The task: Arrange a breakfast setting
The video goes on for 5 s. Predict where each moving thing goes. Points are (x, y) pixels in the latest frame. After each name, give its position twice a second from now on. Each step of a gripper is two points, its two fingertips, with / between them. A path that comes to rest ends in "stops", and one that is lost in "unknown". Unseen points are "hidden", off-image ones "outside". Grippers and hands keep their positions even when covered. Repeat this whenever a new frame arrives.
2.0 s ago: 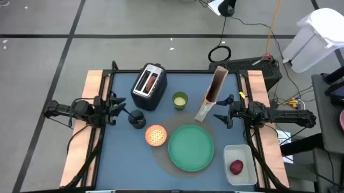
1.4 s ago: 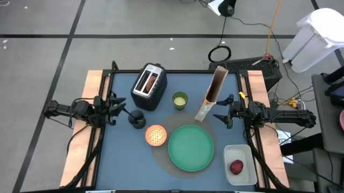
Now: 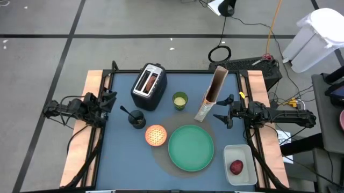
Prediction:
purple cereal box: (211, 95) (211, 95) (211, 95) (211, 95) (211, 95) (211, 95) (208, 94) (203, 92) (198, 90) (196, 90) (191, 88)
robot's left gripper: (117, 93)/(116, 98) (125, 93)/(124, 102) (137, 90)/(139, 101) (175, 86)/(179, 98) (206, 91)/(208, 104) (212, 99)/(213, 112) (206, 95)/(207, 107) (195, 93)/(195, 105) (190, 92)/(190, 104) (189, 92)/(189, 98) (189, 93)/(189, 95)

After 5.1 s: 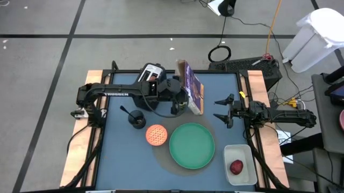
purple cereal box: (190, 87) (193, 85) (197, 83) (197, 83) (195, 85) (192, 87) (192, 87) (195, 86) (198, 87) (200, 88) (203, 88)
robot's left gripper: (189, 93)/(189, 95) (192, 94)/(192, 94) (193, 96)/(193, 96) (192, 102)/(192, 102) (184, 104)/(184, 104) (180, 106)/(180, 106) (181, 105)/(181, 105) (182, 102)/(182, 102) (183, 105)/(183, 105) (184, 111)/(184, 111) (184, 112)/(184, 112)
robot's right gripper: (213, 115)/(214, 104) (213, 115)/(214, 104) (214, 113)/(215, 102) (222, 106)/(222, 94) (226, 104)/(227, 91) (227, 104)/(227, 90) (230, 85)/(236, 77) (224, 93)/(226, 87) (220, 103)/(221, 95) (222, 108)/(217, 100) (225, 109)/(218, 101)

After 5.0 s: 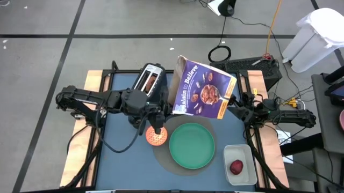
purple cereal box: (203, 88) (203, 87) (203, 86) (204, 86) (207, 88) (209, 89) (209, 89) (209, 88) (207, 90) (203, 93) (193, 100)
robot's left gripper: (184, 112)/(184, 112) (185, 111)/(185, 111) (185, 111)/(185, 111) (185, 106)/(185, 106) (184, 105)/(184, 107) (184, 102)/(184, 104) (184, 99)/(184, 101) (184, 98)/(184, 102) (176, 95)/(177, 107) (152, 95)/(153, 105) (143, 100)/(145, 108)
robot's right gripper: (225, 109)/(218, 101) (224, 111)/(216, 103) (223, 110)/(216, 101) (218, 114)/(211, 104) (216, 112)/(212, 106) (216, 112)/(212, 107) (216, 111)/(212, 106) (216, 111)/(212, 106) (215, 112)/(212, 107) (213, 112)/(210, 107) (207, 113)/(206, 107)

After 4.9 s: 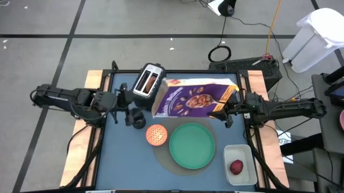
purple cereal box: (194, 99) (190, 105) (188, 109) (187, 110) (187, 110) (187, 109) (186, 109) (185, 109) (182, 111) (178, 113) (176, 113)
robot's left gripper: (145, 99)/(146, 107) (143, 105)/(145, 112) (147, 103)/(149, 111) (152, 102)/(154, 110) (153, 106)/(154, 114) (153, 101)/(154, 109) (159, 104)/(160, 110) (158, 110)/(158, 110) (154, 117)/(154, 117) (152, 122)/(152, 122) (151, 123)/(151, 124)
robot's right gripper: (207, 113)/(206, 107) (208, 116)/(206, 110) (208, 119)/(206, 112) (208, 119)/(206, 113) (208, 118)/(207, 112) (208, 118)/(207, 112) (208, 118)/(207, 112) (207, 117)/(206, 111) (204, 118)/(203, 112) (202, 117)/(201, 111) (201, 116)/(200, 110)

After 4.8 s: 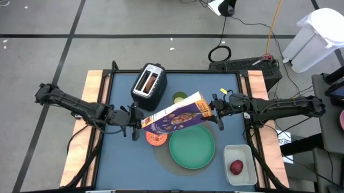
purple cereal box: (176, 114) (176, 113) (175, 113) (175, 113) (176, 111) (177, 111) (178, 111) (180, 111) (182, 109) (184, 106) (186, 104)
robot's left gripper: (152, 123)/(152, 123) (151, 124)/(151, 124) (151, 124)/(151, 124) (151, 124)/(151, 124) (151, 123)/(151, 123) (152, 123)/(152, 123) (154, 118)/(154, 118) (155, 117)/(155, 117) (157, 112)/(157, 112) (156, 105)/(156, 105) (152, 98)/(152, 98)

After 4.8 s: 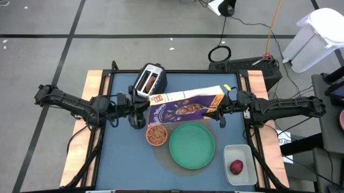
purple cereal box: (185, 105) (186, 102) (186, 100) (188, 97) (191, 94) (194, 91) (196, 87) (198, 86) (198, 86) (197, 85) (197, 83)
robot's left gripper: (153, 101)/(153, 101) (150, 95)/(150, 95) (146, 90)/(147, 94) (135, 82)/(136, 87) (126, 74)/(128, 79) (132, 75)/(137, 85) (152, 88)/(156, 101) (167, 90)/(172, 103) (180, 89)/(183, 103) (180, 87)/(184, 100) (181, 90)/(183, 96)
robot's right gripper: (202, 113)/(200, 107) (199, 111)/(198, 105) (201, 109)/(199, 102) (203, 105)/(202, 98) (206, 103)/(204, 96) (206, 103)/(205, 96) (208, 101)/(207, 93) (209, 100)/(207, 93) (209, 98)/(208, 90) (207, 99)/(206, 92) (206, 100)/(206, 92)

